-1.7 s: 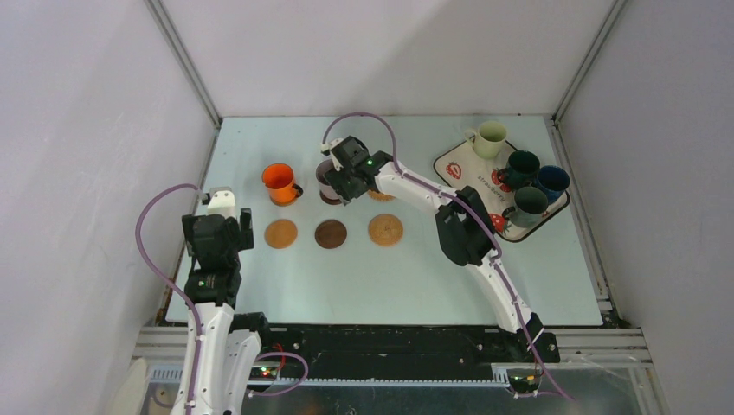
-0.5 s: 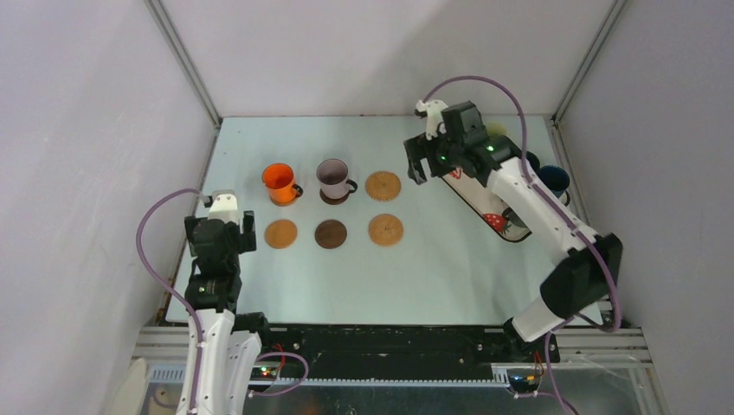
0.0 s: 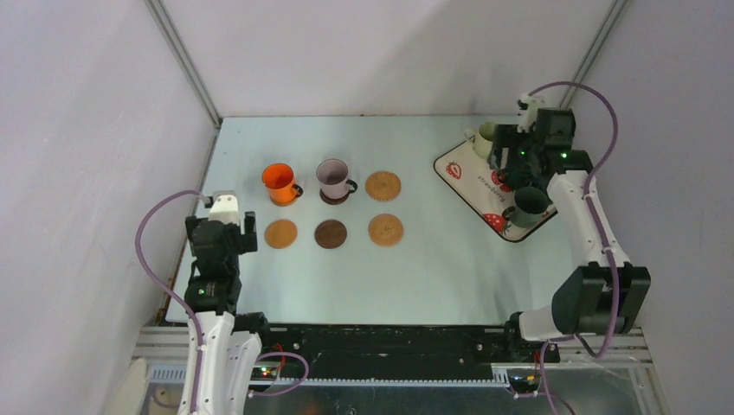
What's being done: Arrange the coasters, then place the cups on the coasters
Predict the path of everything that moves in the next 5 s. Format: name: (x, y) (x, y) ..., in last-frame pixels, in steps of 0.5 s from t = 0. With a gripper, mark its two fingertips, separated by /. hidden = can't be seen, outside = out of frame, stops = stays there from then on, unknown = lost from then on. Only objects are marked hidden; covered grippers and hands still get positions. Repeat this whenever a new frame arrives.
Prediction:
right gripper: (494, 169)/(518, 172) (503, 183)/(527, 188) (503, 189)/(525, 200) (509, 193)/(528, 208) (501, 197)/(523, 206) (489, 204)/(514, 206) (487, 210)/(512, 211) (495, 217)/(518, 217) (506, 223)/(527, 225) (511, 225)/(531, 228) (516, 223)/(533, 228)

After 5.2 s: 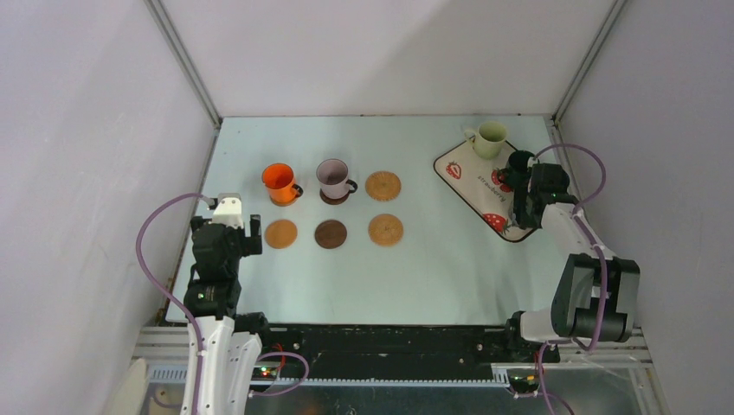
dark grey mug: (526, 209) (526, 204) (480, 174) (414, 151) (402, 160) (391, 169) (380, 178) stops
right gripper: (517, 222)/(533, 227) (517, 214)/(525, 217) (487, 189)/(492, 192) (422, 162)/(427, 167) (410, 171)/(416, 176) (398, 180)/(404, 185) (387, 189)/(392, 194) (389, 188)/(395, 192) (388, 187)/(395, 192) (385, 187)/(394, 194) (382, 186)/(393, 195)

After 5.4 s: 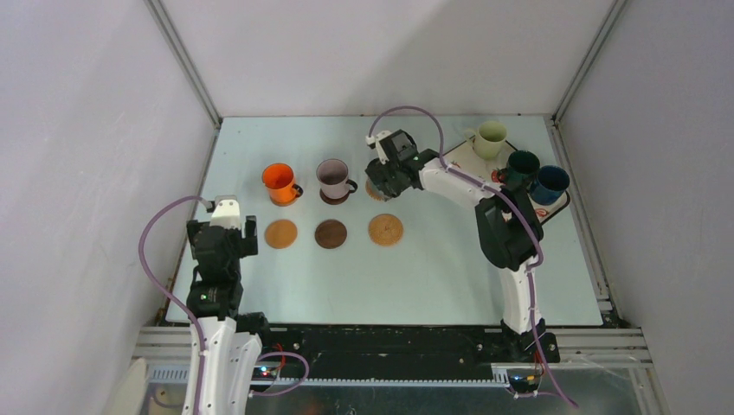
right gripper: (380, 186)/(392, 196) (407, 155)/(427, 163) (444, 119)/(469, 120) (447, 122)/(472, 120) (446, 135)/(470, 129) (446, 143)/(468, 136) (444, 148)/(466, 140) (447, 158)/(467, 150) (453, 176)/(474, 166) (466, 176)/(489, 171) (478, 169)/(501, 170)

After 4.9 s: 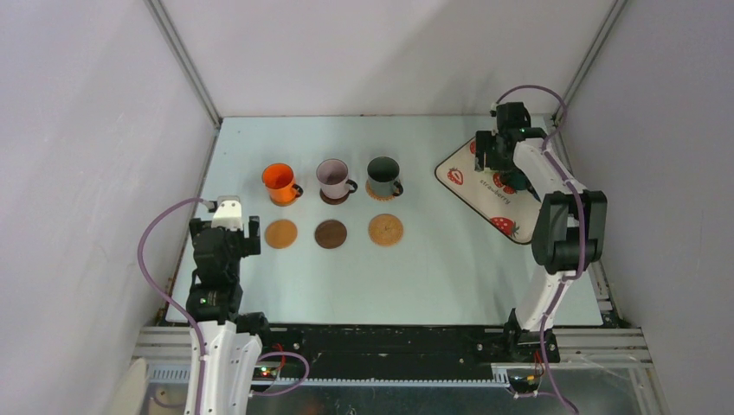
light green mug: hidden (493, 155) (494, 155) (491, 153) (483, 140) (440, 126) (339, 176) (287, 222) (272, 242) (273, 248) (278, 243)
left gripper: (194, 219)/(253, 216) (194, 219)/(253, 216) (194, 219)/(253, 216) (194, 219)/(252, 216) (194, 219)/(252, 216) (193, 219)/(252, 215) (186, 221)/(246, 213) (180, 224)/(241, 211) stops
right gripper: (479, 170)/(503, 171) (471, 166)/(494, 167) (477, 166)/(494, 167) (481, 165)/(493, 166) (483, 156)/(490, 158) (447, 141)/(454, 145) (351, 182)/(357, 187) (299, 225)/(305, 229) (282, 243)/(288, 248) (283, 247)/(288, 252) (288, 243)/(294, 248)

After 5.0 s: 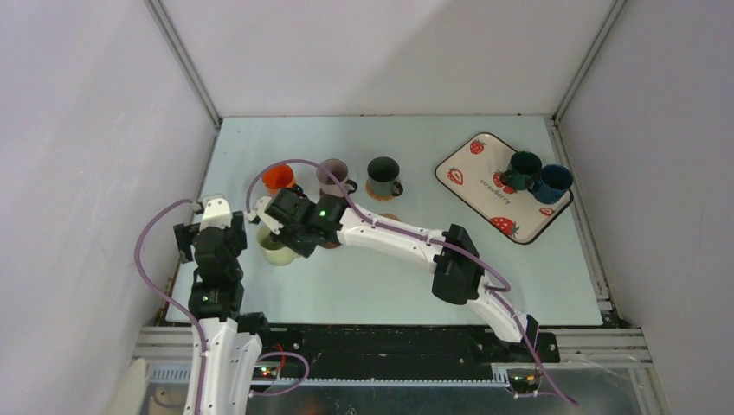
light green mug: (278, 244) (282, 232) (283, 224) (281, 221) (278, 221) stops
right gripper: (288, 244)/(294, 249) (292, 233)/(298, 237) (293, 225)/(299, 230) (292, 223)/(298, 228) (288, 224)/(295, 229) (280, 224)/(298, 237) (307, 212)/(333, 226) (462, 170)/(484, 165) (484, 170)/(504, 171) (507, 170)/(524, 177) (520, 167)/(536, 177)

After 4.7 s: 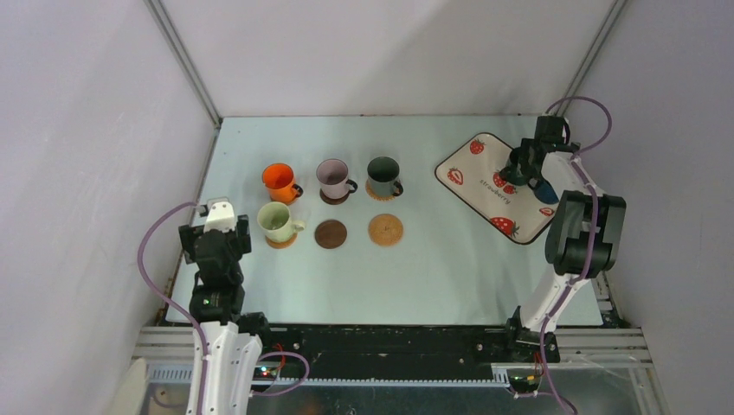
right gripper: (518, 170)/(534, 180) (522, 165)/(537, 175) (533, 153)/(574, 151) (534, 153)/(583, 145) (530, 159)/(570, 156) (524, 167)/(551, 171) (518, 174)/(533, 186) (525, 180)/(541, 191) (529, 182)/(546, 192) (527, 177)/(544, 188) (526, 174)/(542, 186)

